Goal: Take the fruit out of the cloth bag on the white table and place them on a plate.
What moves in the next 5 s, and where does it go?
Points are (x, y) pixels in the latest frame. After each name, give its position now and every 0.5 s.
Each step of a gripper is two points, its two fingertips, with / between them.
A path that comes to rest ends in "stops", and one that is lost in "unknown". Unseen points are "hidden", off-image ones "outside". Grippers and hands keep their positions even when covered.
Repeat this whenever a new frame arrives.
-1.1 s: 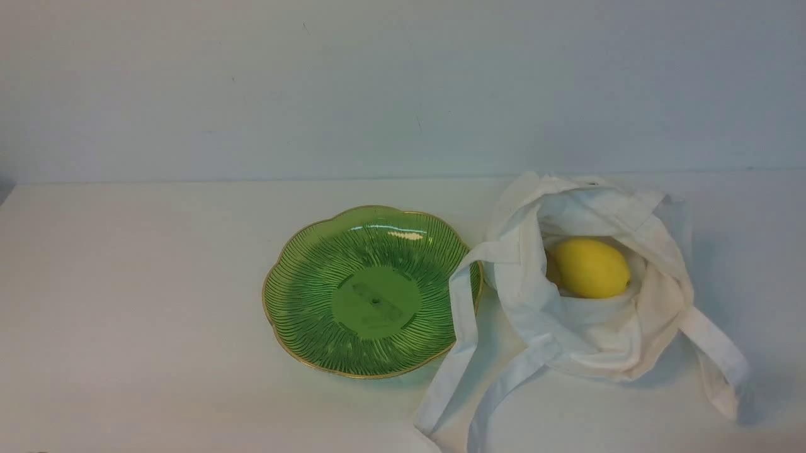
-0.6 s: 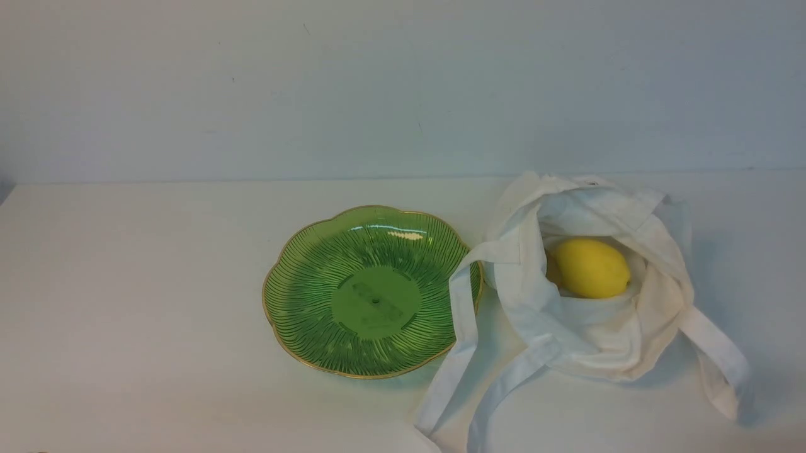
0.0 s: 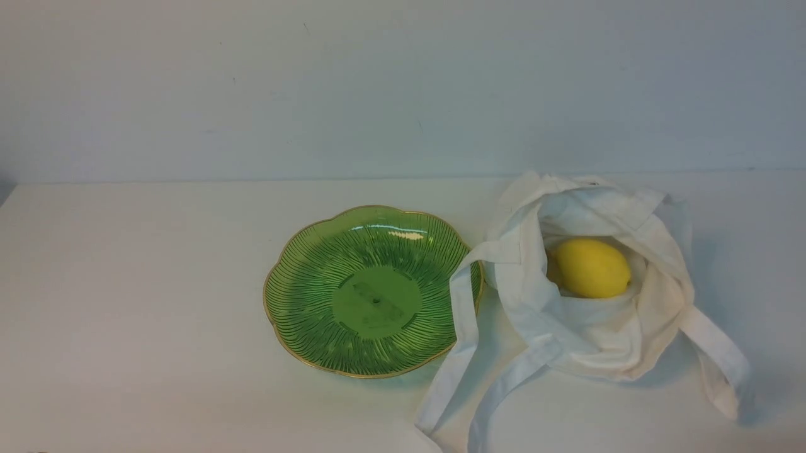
yellow lemon: (589, 268) (589, 268) (589, 268) (589, 268) (590, 268) (596, 267) (607, 265) (615, 267) (562, 268) (456, 272) (392, 286)
brown round fruit: (563, 269) (563, 269) (563, 269) (563, 269) (563, 269) (563, 269) hidden (594, 271) stops
robot's right gripper: outside outside outside (792, 255)/(792, 255) (632, 269)/(633, 269) (576, 251)/(604, 237) (573, 262)/(618, 236) (586, 274)/(628, 251) (569, 220)/(621, 211) (401, 247)/(446, 232) (382, 281)/(430, 270)

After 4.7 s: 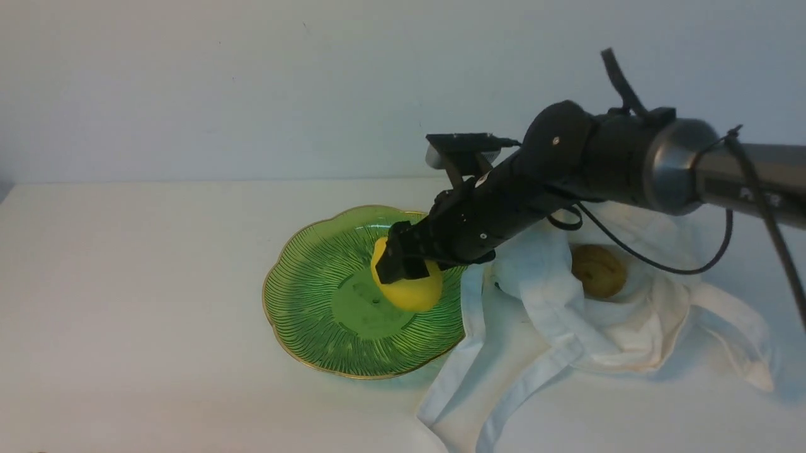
yellow lemon: (407, 273) (378, 297) (375, 300) (376, 299) (364, 310) stops
robot's right gripper: (385, 272)/(428, 261) (381, 266)/(433, 252) (604, 54)/(610, 53) outside outside outside outside outside outside stops

